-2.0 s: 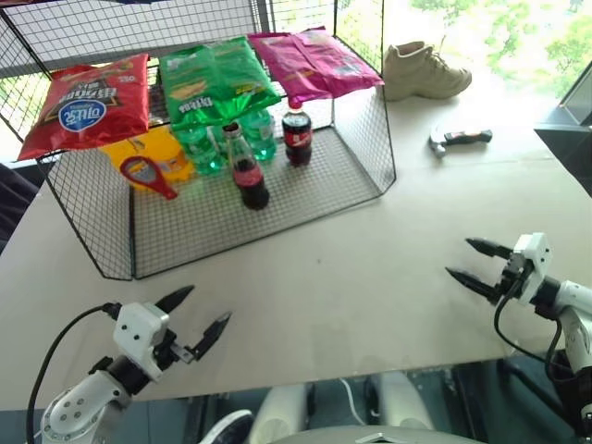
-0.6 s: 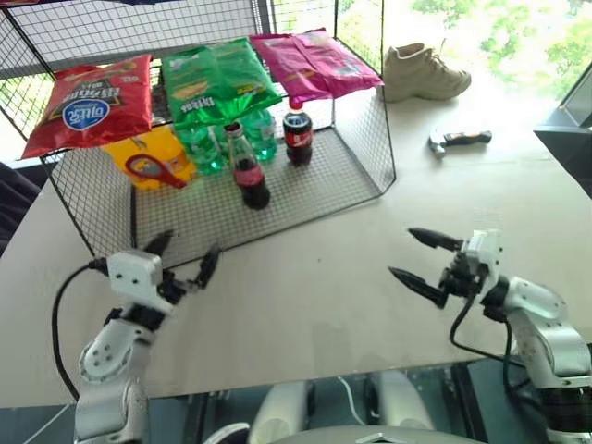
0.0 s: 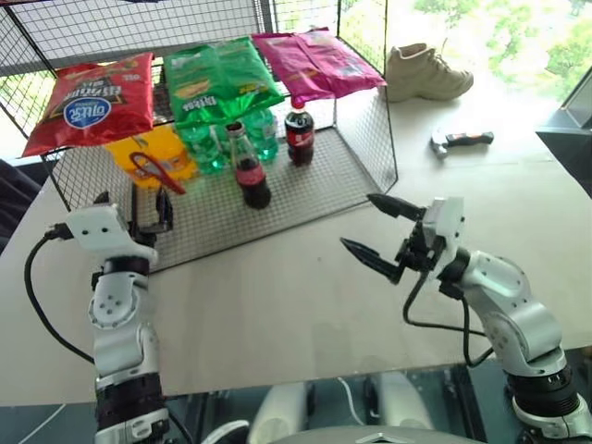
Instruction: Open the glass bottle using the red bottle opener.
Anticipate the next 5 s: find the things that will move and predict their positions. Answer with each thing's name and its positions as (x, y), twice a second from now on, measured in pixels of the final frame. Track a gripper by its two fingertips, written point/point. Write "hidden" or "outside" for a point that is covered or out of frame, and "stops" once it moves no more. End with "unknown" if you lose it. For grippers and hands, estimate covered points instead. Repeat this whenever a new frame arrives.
red bottle opener: (156, 172) (154, 170) (154, 172) (166, 175) (185, 179) (249, 201) (302, 224) (312, 234) (322, 237) (340, 234) (378, 221)
left gripper: (107, 191)/(162, 186) (124, 171)/(178, 172) (131, 165)/(175, 161) (160, 166)/(176, 163) (180, 171)/(188, 168) (243, 190)/(250, 190) (304, 215)/(309, 216) (317, 225)/(322, 225) (314, 233)/(321, 237) (308, 237)/(317, 247) (283, 228)/(302, 244)
right gripper: (366, 195)/(339, 239) (361, 192)/(331, 235) (362, 193)/(332, 236) (361, 195)/(332, 237) (361, 197)/(332, 240) (352, 206)/(325, 238) (313, 248)/(298, 279) (303, 269)/(300, 279) (312, 272)/(311, 276) (328, 265)/(326, 270) (364, 245)/(361, 249)

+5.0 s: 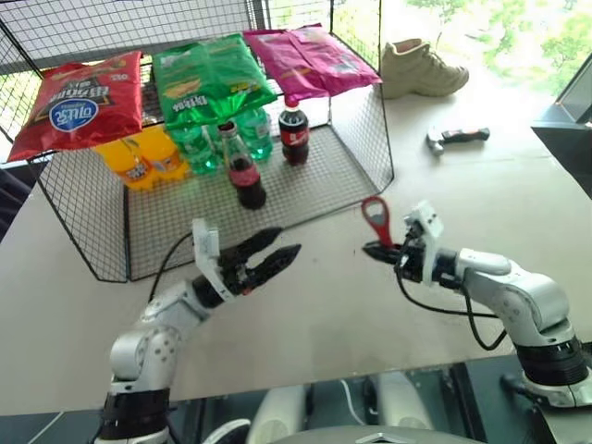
red bottle opener: (378, 221) (392, 201) (398, 193) (397, 194) (397, 195) (418, 177) (426, 169) (424, 168) (423, 168) (413, 168) (360, 171)
glass cola bottle: (242, 169) (249, 167) (252, 167) (253, 167) (254, 167) (298, 202) (317, 217) stops
red metal bottle cap: (226, 126) (234, 124) (237, 124) (239, 125) (240, 127) (291, 161) (315, 179) stops
left gripper: (283, 228)/(302, 244) (227, 179)/(265, 189) (216, 154)/(258, 162) (229, 154)/(268, 161) (243, 154)/(278, 160) (298, 184)/(327, 201) (322, 192)/(350, 219) (326, 183)/(353, 217) (328, 176)/(354, 212) (333, 179)/(351, 207) (334, 182)/(351, 206)
right gripper: (364, 245)/(361, 249) (380, 217)/(375, 221) (386, 207)/(381, 210) (386, 207)/(382, 211) (387, 208)/(382, 212) (408, 191)/(402, 194) (416, 183)/(409, 186) (414, 181)/(407, 184) (412, 181)/(406, 184) (404, 180)/(398, 182) (365, 174)/(359, 175)

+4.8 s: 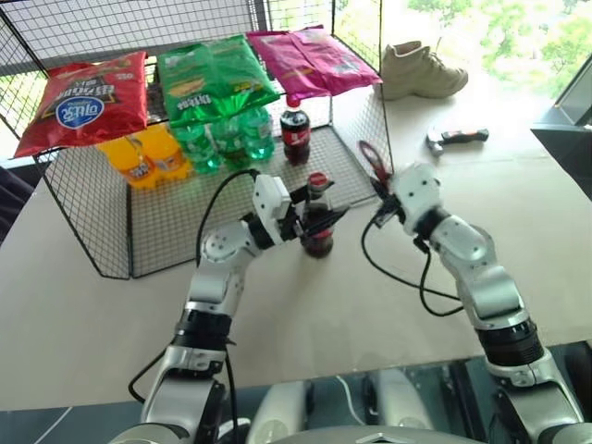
red bottle opener: (375, 163) (338, 182) (334, 184) (332, 183) (332, 178) (334, 172) (343, 149) (352, 153) (362, 167) (373, 182) (380, 191)
red metal bottle cap: (317, 179) (317, 180) (316, 180) (315, 181) (316, 181) (318, 179) (314, 179) hidden hidden hidden (272, 261)
left gripper: (334, 182)/(351, 206) (334, 182)/(352, 205) (332, 183)/(350, 206) (331, 183)/(349, 206) (333, 182)/(350, 206) (335, 182)/(353, 206) (334, 181)/(349, 206) (326, 189)/(352, 220) (317, 201)/(344, 236) (309, 215)/(334, 250) (304, 222)/(328, 258)
right gripper: (375, 176)/(369, 178) (351, 171)/(345, 171) (340, 169)/(335, 174) (336, 164)/(332, 172) (336, 153)/(333, 161) (337, 139)/(336, 146) (347, 106)/(345, 115) (358, 120)/(355, 128) (364, 150)/(361, 157) (370, 182)/(367, 187) (372, 202)/(368, 206)

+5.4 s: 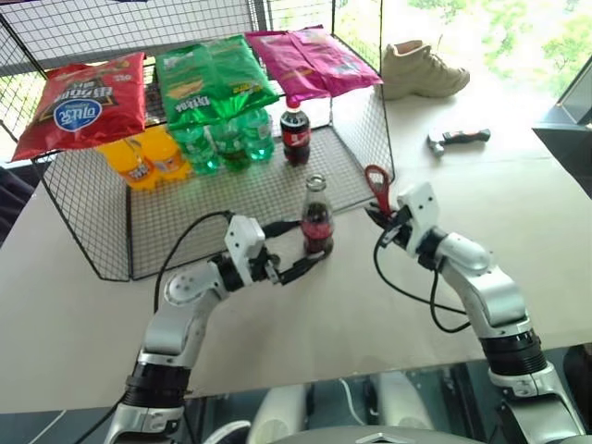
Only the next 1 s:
red bottle opener: (379, 190) (367, 191) (384, 211)
left gripper: (303, 221)/(327, 255) (301, 214)/(327, 248) (285, 226)/(310, 259)
right gripper: (369, 203)/(364, 208) (356, 205)/(352, 210) (373, 225)/(369, 229)

